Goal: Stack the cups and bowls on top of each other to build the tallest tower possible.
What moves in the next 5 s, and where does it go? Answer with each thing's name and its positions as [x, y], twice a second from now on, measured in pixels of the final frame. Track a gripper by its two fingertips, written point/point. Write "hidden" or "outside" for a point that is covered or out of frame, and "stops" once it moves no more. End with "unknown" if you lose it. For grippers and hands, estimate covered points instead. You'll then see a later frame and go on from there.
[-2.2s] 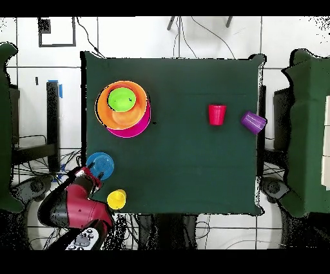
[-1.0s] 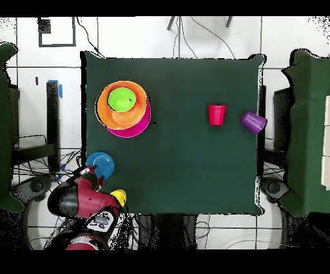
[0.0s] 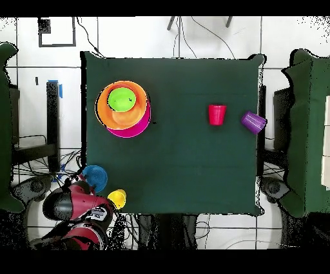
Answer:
blue bowl: [94, 179] [91, 180] [91, 180] [98, 177] [109, 175] [124, 178] [144, 186] [156, 191] [157, 192] [158, 191] [160, 187]
gripper: [88, 176]/[94, 183] [86, 177]/[92, 184] [89, 175]/[95, 182] [103, 165]/[108, 172] [113, 165]/[119, 172] [126, 170]/[132, 177] [145, 179]/[152, 185] [158, 184]/[165, 190] [158, 184]/[165, 190] [158, 184]/[166, 189] [162, 178]/[169, 183]

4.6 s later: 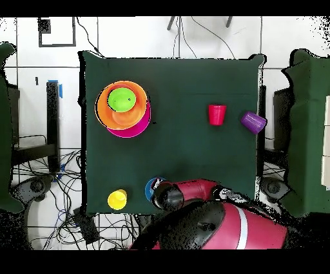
blue bowl: [158, 190] [161, 187] [163, 181] stops
gripper: [159, 182]/[166, 188] [162, 176]/[170, 181] [165, 171]/[173, 176] [165, 170]/[172, 175] [160, 175]/[168, 181] [156, 171]/[163, 178] [155, 165]/[162, 173] [146, 167]/[154, 174] [140, 170]/[147, 176] [144, 169]/[151, 175] [150, 165]/[157, 172]

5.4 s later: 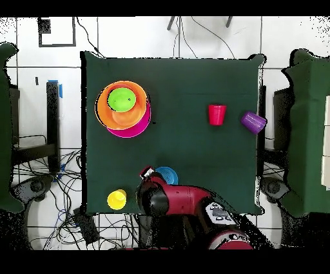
blue bowl: [164, 179] [163, 179] [163, 181] [167, 187] [167, 186] [168, 187] [169, 186] [169, 181] [168, 173] [164, 153] [166, 134]
gripper: [152, 168]/[159, 175] [155, 171]/[161, 177] [158, 168]/[165, 175] [159, 170]/[165, 176] [160, 168]/[166, 174] [162, 173]/[163, 174] [162, 173]/[163, 174] [162, 170]/[162, 170] [159, 161]/[159, 161] [155, 142]/[155, 142] [156, 120]/[156, 120]

